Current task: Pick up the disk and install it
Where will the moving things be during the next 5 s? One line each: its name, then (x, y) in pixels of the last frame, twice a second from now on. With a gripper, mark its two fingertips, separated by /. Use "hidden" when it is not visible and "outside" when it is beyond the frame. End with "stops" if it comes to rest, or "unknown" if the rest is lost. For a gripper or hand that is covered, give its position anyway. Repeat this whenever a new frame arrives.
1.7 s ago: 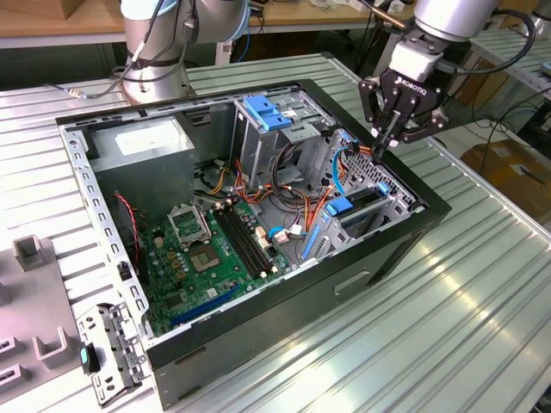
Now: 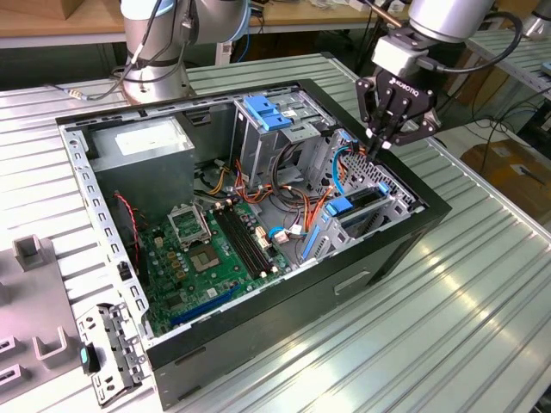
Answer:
multicoloured SATA power cable: (346, 159) (346, 161) (345, 162) (344, 163) (344, 166) (343, 169) (343, 171) (343, 172) (344, 174) stops
gripper: (372, 151)/(376, 153) (372, 151)/(375, 154) (370, 152)/(373, 155) (369, 155)/(372, 158) (369, 166)/(372, 169) (367, 170)/(370, 173) (368, 171)/(371, 174) (368, 170)/(371, 173) (368, 175)/(371, 178) (370, 179)/(373, 182) (369, 181)/(372, 184)

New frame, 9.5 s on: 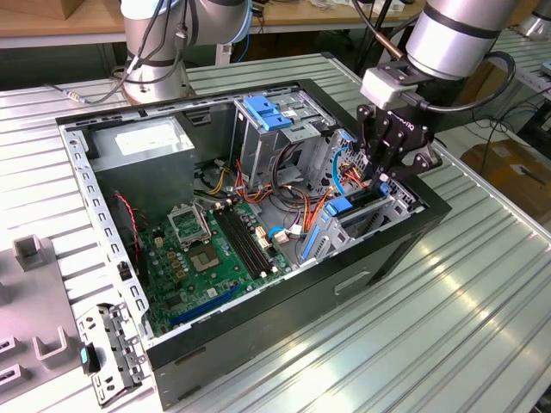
gripper: (368, 176)/(377, 185) (372, 181)/(372, 181) (372, 181)/(372, 181) (372, 181)/(372, 181) (371, 181)/(371, 182) (368, 182)/(368, 183) (365, 184)/(365, 184) (368, 178)/(368, 178) (376, 164)/(376, 165) (376, 163)/(376, 163) (371, 158)/(371, 159)

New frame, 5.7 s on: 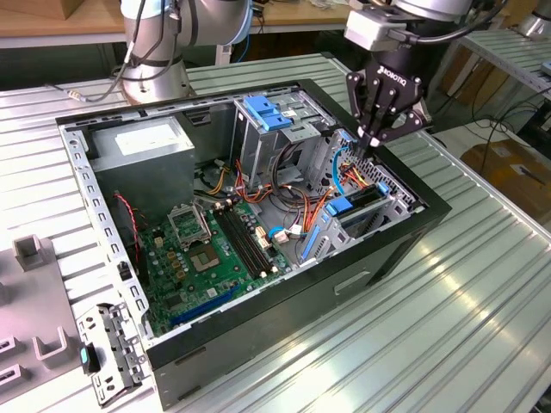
gripper: (365, 154)/(366, 155) (362, 151)/(362, 151) (361, 150)/(361, 150) (359, 148)/(359, 148) (355, 144)/(355, 144) (351, 140)/(351, 140) (352, 139)/(352, 140) (351, 139)/(352, 140) (350, 136)/(357, 140) (352, 143)/(359, 146) (355, 144)/(363, 147)

